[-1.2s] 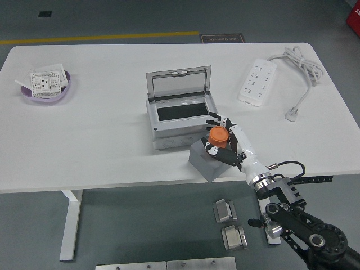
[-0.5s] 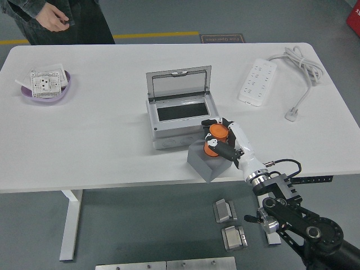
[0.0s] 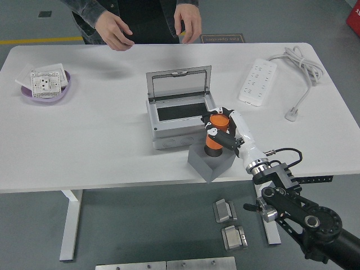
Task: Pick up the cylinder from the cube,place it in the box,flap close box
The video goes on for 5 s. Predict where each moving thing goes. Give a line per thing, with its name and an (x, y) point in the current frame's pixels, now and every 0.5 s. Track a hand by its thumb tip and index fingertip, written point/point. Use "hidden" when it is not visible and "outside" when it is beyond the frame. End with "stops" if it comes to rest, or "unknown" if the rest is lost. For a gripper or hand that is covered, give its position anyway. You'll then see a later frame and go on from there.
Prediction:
orange cylinder: (217, 132) (211, 106) (198, 94) (183, 101) (182, 106) (184, 111) (185, 115) stops
transparent hinged box lid: (179, 83) (179, 83) (179, 83) (179, 83) (179, 83) (179, 83) (179, 83) (179, 83) (179, 83) (179, 84) (180, 91)
white and black robot hand: (207, 125)/(202, 118) (196, 103)/(193, 93) (180, 100)/(175, 90) (169, 111)/(162, 99) (168, 116)/(160, 103) (169, 119)/(160, 104) (171, 120)/(162, 104) (172, 97)/(165, 78) (172, 74)/(167, 52) (173, 80)/(169, 58) (173, 101)/(167, 79)
human hand on the left: (132, 34)/(133, 44) (169, 70)/(169, 85) (168, 73)/(168, 91) (167, 71)/(167, 90) stops
human hand on the right: (178, 34)/(184, 43) (179, 70)/(185, 87) (180, 69)/(186, 86) (180, 67)/(186, 86) (181, 65)/(186, 86) (182, 65)/(186, 86) (183, 64)/(186, 87) (183, 64)/(186, 89) (183, 64)/(186, 90) (183, 64)/(186, 89) (183, 64)/(186, 86)

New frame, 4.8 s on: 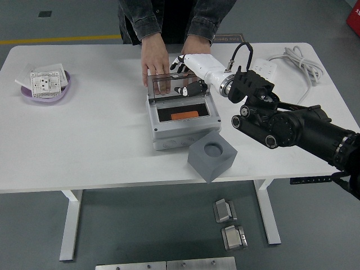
transparent hinged box lid: (179, 86) (181, 98) (182, 108) stops
white and black robot hand: (175, 89)/(170, 68) (170, 114)/(163, 91) (173, 120)/(165, 97) (199, 118)/(196, 93) (224, 128)/(234, 102) (225, 129)/(244, 102) (244, 115)/(250, 85) (276, 92)/(259, 66) (298, 63)/(261, 62) (310, 58)/(272, 57) (317, 51)/(278, 49)
human hand on the left: (168, 69)/(168, 92) (169, 69)/(168, 88) (150, 59)/(151, 77) (78, 35)/(76, 42) outside outside outside outside outside outside outside
human hand on the right: (183, 64)/(186, 88) (183, 64)/(186, 83) (172, 61)/(176, 77) (129, 49)/(136, 55) outside outside outside outside outside outside outside

